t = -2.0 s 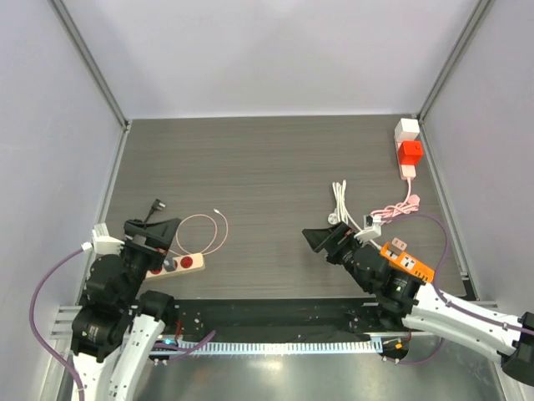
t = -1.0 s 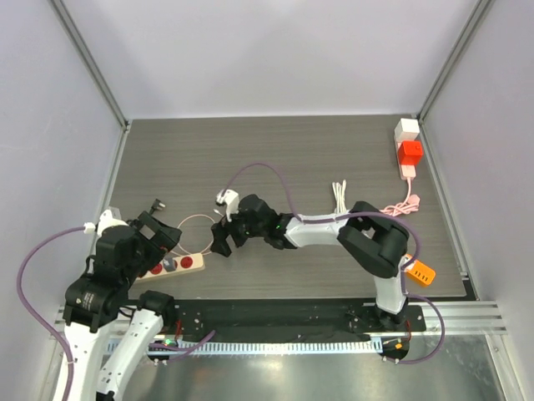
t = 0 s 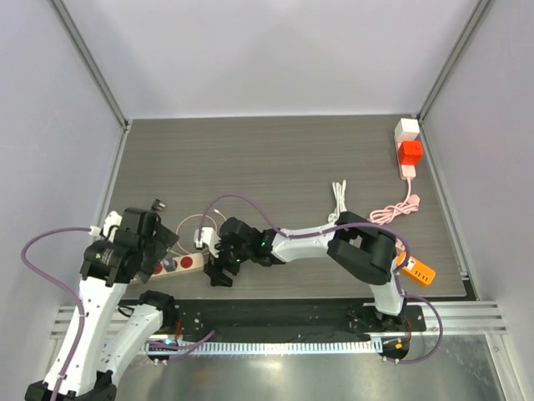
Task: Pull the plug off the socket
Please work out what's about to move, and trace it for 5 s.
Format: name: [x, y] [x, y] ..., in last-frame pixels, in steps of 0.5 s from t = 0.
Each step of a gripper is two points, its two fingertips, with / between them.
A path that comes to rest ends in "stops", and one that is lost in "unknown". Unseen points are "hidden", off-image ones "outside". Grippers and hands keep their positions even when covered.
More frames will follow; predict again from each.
robot's left gripper: [155, 267]/[174, 240] [159, 269]/[171, 245] [164, 275]/[173, 253] [166, 274]/[173, 253] [169, 272]/[173, 260] [169, 271]/[173, 262] [169, 271]/[172, 261] [165, 270]/[169, 261] [167, 266]/[172, 257] [165, 270]/[170, 260] [169, 267]/[174, 257]
robot's right gripper: [212, 284]/[215, 262] [211, 277]/[215, 258] [210, 275]/[213, 256] [210, 274]/[213, 255] [207, 269]/[209, 250] [201, 266]/[202, 246] [196, 272]/[195, 254] [192, 271]/[191, 256] [193, 270]/[192, 254] [193, 274]/[190, 259] [202, 283]/[198, 262]

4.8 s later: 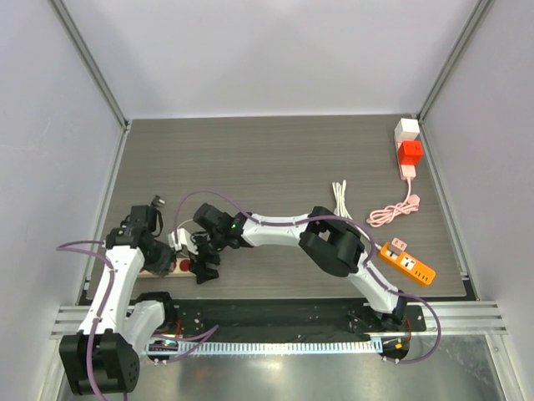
beige power strip with red sockets: [162, 268] [161, 254] [157, 250] [154, 252] [159, 252] [160, 252] [160, 257] stops
grey plug with thin pink cable: [169, 265] [169, 252] [164, 249] [160, 252] [164, 252] [165, 252] [163, 258] stops
robot's left gripper: [168, 271]/[173, 261] [167, 258]/[172, 248] [161, 256]/[167, 246] [156, 259]/[162, 250] [161, 259]/[168, 251] [160, 258]/[167, 249] [158, 259]/[164, 251] [152, 255]/[165, 238] [160, 256]/[171, 239] [162, 256]/[172, 238] [160, 270]/[172, 249]
robot's right gripper: [198, 284]/[193, 262] [199, 272]/[204, 257] [193, 254]/[204, 248] [180, 256]/[186, 254] [175, 268]/[178, 267] [173, 267]/[177, 268] [173, 271]/[176, 273] [176, 274]/[181, 274] [178, 271]/[183, 273] stops

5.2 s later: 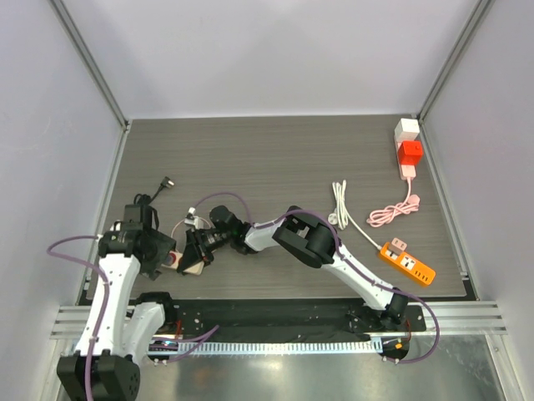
beige power strip with red sockets: [164, 258] [164, 258] [166, 257] [164, 261] [163, 261] [162, 264] [167, 266] [174, 266] stops
robot's left gripper: [160, 271]/[172, 251] [161, 266]/[169, 252] [166, 263]/[170, 255] [165, 268]/[169, 261] [166, 269]/[170, 262] [165, 250]/[169, 242] [154, 237]/[158, 229] [163, 223]/[168, 217] [200, 198]/[206, 193] [256, 152]/[263, 149] [259, 159]/[266, 157]
robot's right gripper: [180, 271]/[184, 272] [180, 271]/[184, 272] [180, 270]/[184, 272] [177, 265]/[183, 266] [177, 268]/[180, 268] [174, 271]/[178, 270] [186, 270]/[192, 269] [200, 254]/[212, 250] [256, 231]/[279, 225] [281, 215]/[305, 214] [291, 208]/[316, 209]

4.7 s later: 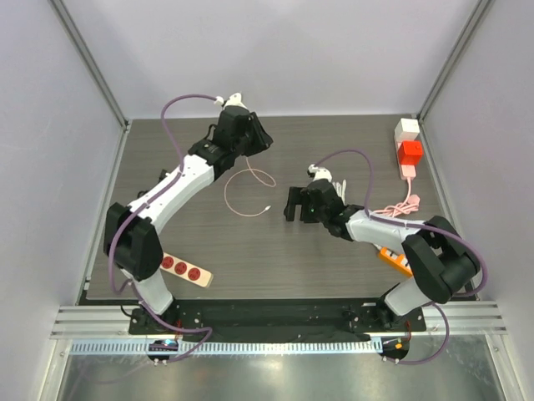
orange power strip with white cord: [407, 263] [407, 263] [407, 263] [407, 263] [402, 261] [394, 256] [367, 255] [355, 255] stops
small pink plug adapter: hidden hidden [398, 246] [398, 246] [392, 244] [382, 241] hidden hidden [340, 249] stops
robot's left gripper: [264, 142]/[271, 140] [252, 172]/[258, 171] [249, 170]/[269, 167] [246, 171]/[268, 170] [242, 170]/[263, 169] [243, 172]/[261, 170] [243, 174]/[259, 171] [229, 168]/[245, 165] [269, 180]/[285, 181] [310, 215]/[315, 219] [309, 236]/[313, 239]
robot's right gripper: [286, 211]/[311, 210] [296, 211]/[323, 211] [308, 208]/[336, 208] [329, 204]/[356, 207] [332, 212]/[350, 214] [327, 214]/[331, 214] [284, 244]/[288, 243] [264, 263]/[286, 255] [336, 220]/[365, 227] [339, 228]/[367, 235] [330, 236]/[355, 241]

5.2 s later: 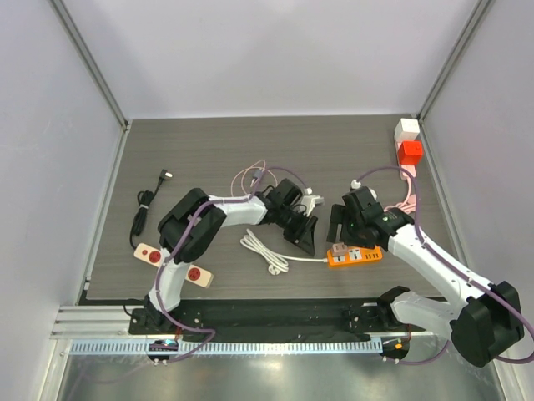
robot's left gripper: [309, 252]/[314, 255] [312, 255]/[318, 258] [316, 263]/[319, 264] [317, 266]/[317, 266] [317, 264]/[317, 264] [316, 262]/[316, 262] [315, 261]/[315, 261] [313, 262]/[316, 263] [312, 228]/[319, 234] [255, 175]/[265, 178] [234, 185]/[249, 188]
robot's right gripper: [329, 239]/[354, 243] [327, 240]/[352, 244] [326, 242]/[350, 246] [324, 249]/[348, 252] [329, 250]/[346, 253] [329, 250]/[344, 251] [329, 237]/[344, 240] [331, 234]/[346, 237] [336, 204]/[351, 208] [305, 188]/[318, 191] [280, 178]/[293, 180]

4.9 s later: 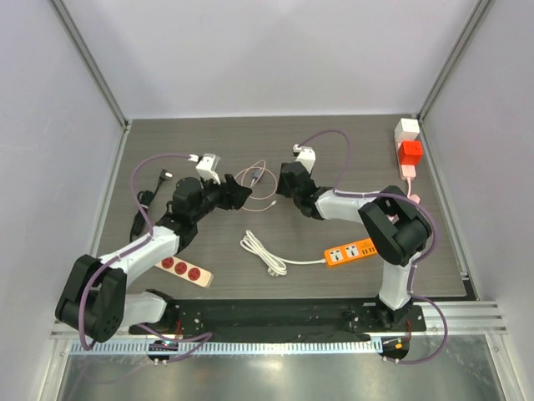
orange power strip with white cord: [351, 252] [351, 252] [351, 252] [351, 252] [351, 252] [351, 254] [357, 255] [379, 257] [388, 257] stops
robot's left gripper: [235, 186]/[250, 189] [232, 185]/[247, 187] [230, 182]/[245, 184] [229, 183]/[244, 184] [228, 182]/[242, 182] [232, 185]/[246, 185] [232, 185]/[246, 184] [230, 184]/[243, 183] [228, 183]/[240, 181] [237, 187]/[247, 185] [241, 184]/[249, 182]
robot's right gripper: [281, 182]/[295, 184] [276, 174]/[289, 174] [273, 176]/[288, 176] [276, 180]/[300, 181] [312, 204]/[337, 207] [317, 237]/[330, 238] [319, 245]/[322, 245] [339, 246]/[340, 247] [376, 229]/[384, 237] [388, 171]/[408, 190] [395, 177]/[418, 190]

